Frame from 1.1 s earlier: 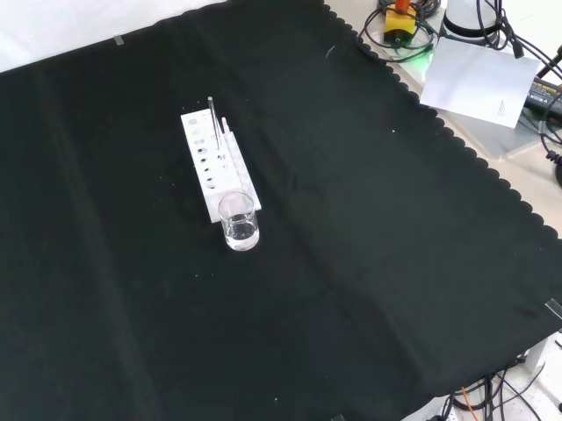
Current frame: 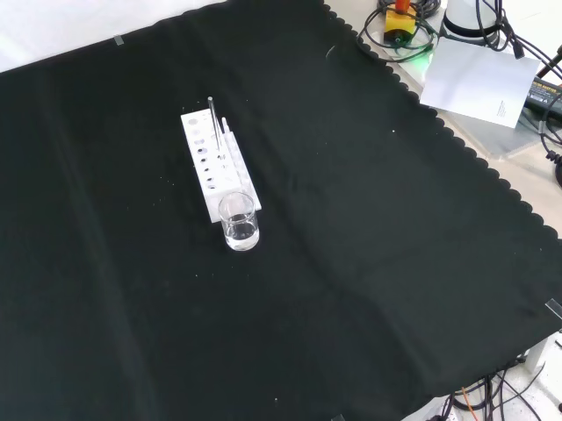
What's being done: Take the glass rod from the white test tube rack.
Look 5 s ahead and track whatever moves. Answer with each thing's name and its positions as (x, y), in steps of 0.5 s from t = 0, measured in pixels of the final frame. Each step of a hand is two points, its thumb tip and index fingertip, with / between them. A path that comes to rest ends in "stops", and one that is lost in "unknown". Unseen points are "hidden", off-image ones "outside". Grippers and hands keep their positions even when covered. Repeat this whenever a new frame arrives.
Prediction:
white robot hand: outside outside outside (275, 12)/(198, 0) (262, 29)/(186, 14) (249, 46)/(173, 29) (236, 63)/(160, 43) (237, 88)/(164, 74) (241, 106)/(171, 99) (238, 111)/(177, 107) (232, 114)/(185, 112)

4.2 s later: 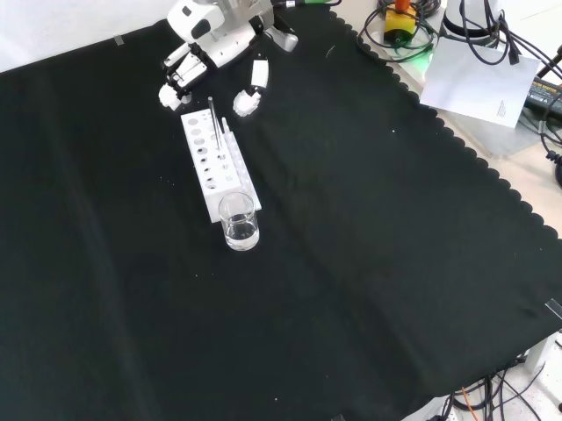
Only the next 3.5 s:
glass rod: (216, 132) (216, 132) (216, 132) (216, 132) (217, 132) (220, 118) (224, 93) (227, 73)
white robot hand: (241, 110)/(173, 103) (236, 112)/(180, 109) (230, 115)/(187, 114) (225, 117)/(195, 118) (222, 117)/(205, 118) (227, 98)/(214, 98) (235, 66)/(222, 66) (242, 40)/(228, 39)

